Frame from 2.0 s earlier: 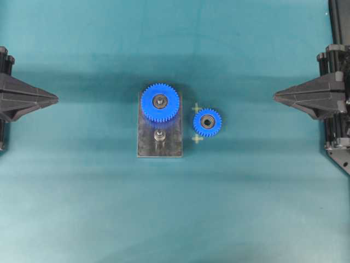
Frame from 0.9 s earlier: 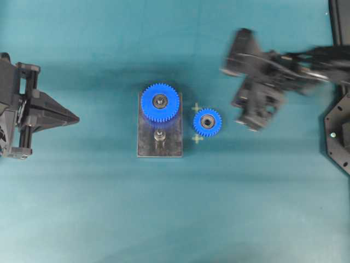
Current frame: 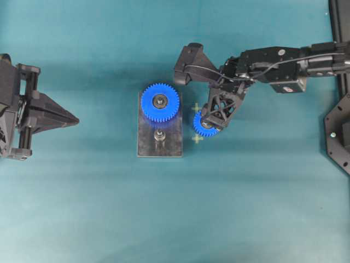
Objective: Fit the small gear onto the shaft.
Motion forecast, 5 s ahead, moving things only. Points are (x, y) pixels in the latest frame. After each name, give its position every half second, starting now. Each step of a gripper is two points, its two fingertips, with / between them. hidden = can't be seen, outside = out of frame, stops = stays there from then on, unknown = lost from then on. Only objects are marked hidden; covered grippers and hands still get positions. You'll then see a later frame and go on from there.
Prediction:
small blue gear: (207, 122) (207, 122) (207, 122) (207, 122) (188, 126) (164, 131) (160, 132) stops
robot's right gripper: (209, 119)/(220, 93) (207, 122)/(217, 96) (210, 128)/(220, 101) (212, 122)/(216, 110) (200, 131)/(204, 118) (167, 130)/(170, 116) (162, 129)/(165, 115) (161, 130)/(166, 112) (154, 123)/(158, 110) (158, 119)/(158, 119) (178, 127)/(178, 127)

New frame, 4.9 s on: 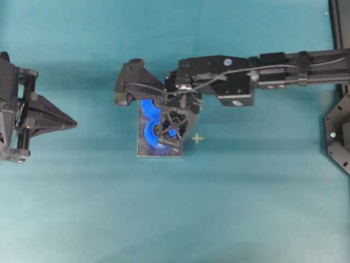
robot's left gripper: (78, 126)/(78, 127) (78, 125)/(78, 127) (78, 125)/(78, 127) (78, 125)/(78, 127) (78, 126)/(78, 127) (78, 125)/(78, 126) (68, 121)/(68, 122) (63, 120)/(63, 121) (59, 118)/(59, 120) (56, 119)/(56, 121) (55, 118)/(55, 120)
robot's right gripper: (179, 126)/(179, 126) (158, 122)/(158, 122) (172, 129)/(172, 129) (167, 126)/(167, 126) (174, 131)/(174, 131) (201, 127)/(202, 126) (220, 125)/(220, 125) (232, 124)/(232, 124) stops

